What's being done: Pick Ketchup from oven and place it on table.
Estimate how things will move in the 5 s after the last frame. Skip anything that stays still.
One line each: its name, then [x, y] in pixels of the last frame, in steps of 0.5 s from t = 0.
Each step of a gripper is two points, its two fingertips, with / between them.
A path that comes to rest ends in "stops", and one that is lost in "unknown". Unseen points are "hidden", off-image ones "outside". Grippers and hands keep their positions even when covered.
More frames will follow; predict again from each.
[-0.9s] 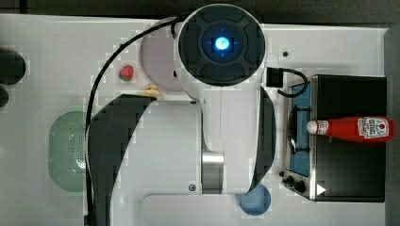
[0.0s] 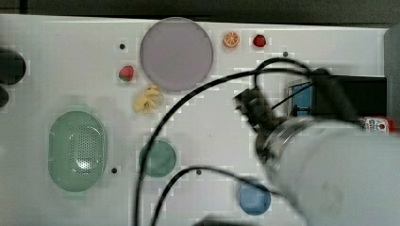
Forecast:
red ketchup bottle: [354, 129] hidden [354, 129] [354, 129] [353, 130] [353, 132] [352, 133] [320, 104] [302, 87] hidden hidden
robot gripper: [272, 112]/[251, 136] [318, 108]/[313, 146] [355, 109]/[354, 148] [361, 111]/[362, 147] [360, 114]/[362, 147] [360, 118]/[362, 146] [359, 121]/[361, 145] [324, 90]/[332, 112] [278, 67]/[286, 88] [227, 56]/[225, 79] [212, 74]/[211, 95]

